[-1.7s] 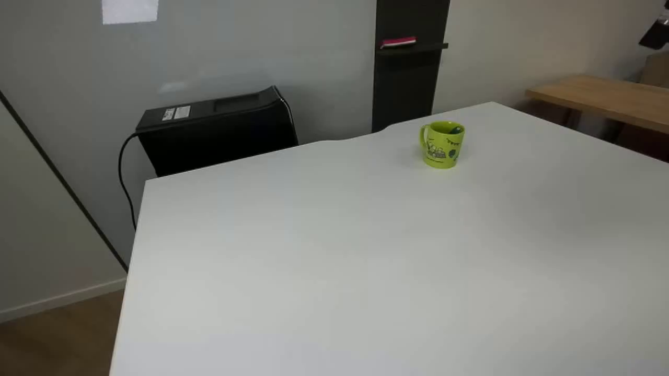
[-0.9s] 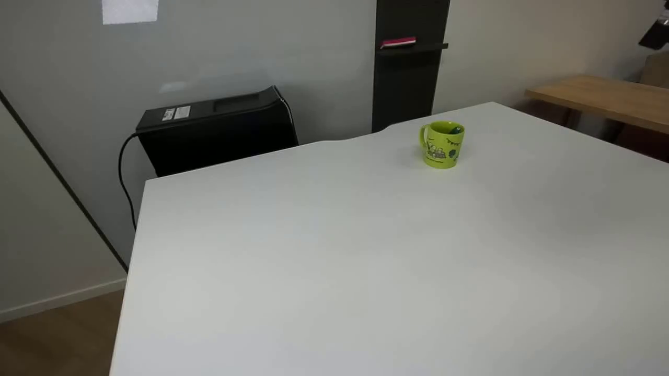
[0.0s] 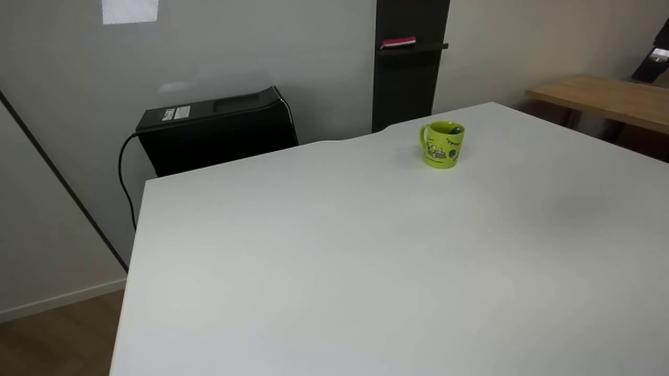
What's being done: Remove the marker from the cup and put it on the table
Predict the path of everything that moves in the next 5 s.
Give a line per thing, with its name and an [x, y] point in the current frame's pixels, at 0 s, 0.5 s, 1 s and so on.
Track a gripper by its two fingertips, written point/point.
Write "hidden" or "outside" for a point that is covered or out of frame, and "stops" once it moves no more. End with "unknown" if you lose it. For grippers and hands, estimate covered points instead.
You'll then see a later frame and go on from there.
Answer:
gripper: [654, 70]/[643, 79] [624, 67]/[616, 82] [589, 63]/[579, 81] [586, 64]/[576, 82] [580, 69]/[569, 87] [557, 70]/[545, 86] [525, 70]/[512, 85] [493, 80]/[481, 95] [479, 94]/[468, 109] [475, 105]/[464, 120] [473, 109]/[462, 124]

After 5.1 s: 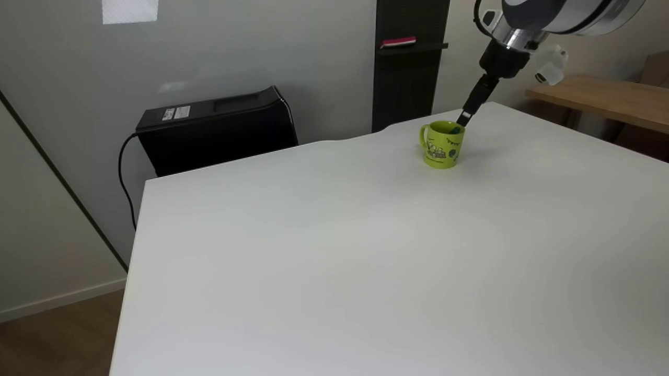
green marker: [444, 143] [444, 143] [444, 143] [444, 143] [444, 142] [443, 141] [446, 132] [451, 116] [456, 97] [454, 91] [444, 114]
gripper: [473, 110]/[462, 125] [471, 113]/[460, 128] [469, 114]/[458, 130] [468, 117]/[456, 133] [462, 125]/[456, 132] [461, 125]/[459, 127] [465, 117]/[463, 119] [476, 94]/[474, 96] [482, 74]/[479, 75] [473, 73]/[471, 74] [464, 98]/[462, 98]

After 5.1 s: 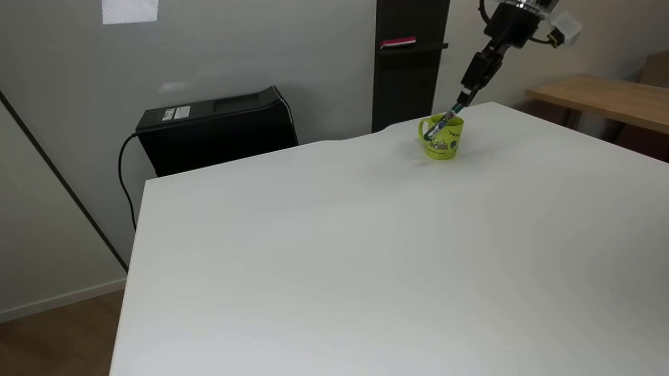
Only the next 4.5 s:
green marker: [443, 121] [429, 133] [420, 144] [417, 154] [415, 164] [420, 182] [418, 190] stops
gripper: [463, 106]/[461, 106] [448, 126]/[446, 128] [436, 133]/[433, 134] [431, 143]/[428, 146] [431, 160]/[428, 162] [444, 182]/[441, 185] [462, 190]/[451, 200] [474, 161]/[454, 173] [482, 137]/[449, 147] [488, 122]/[449, 131]

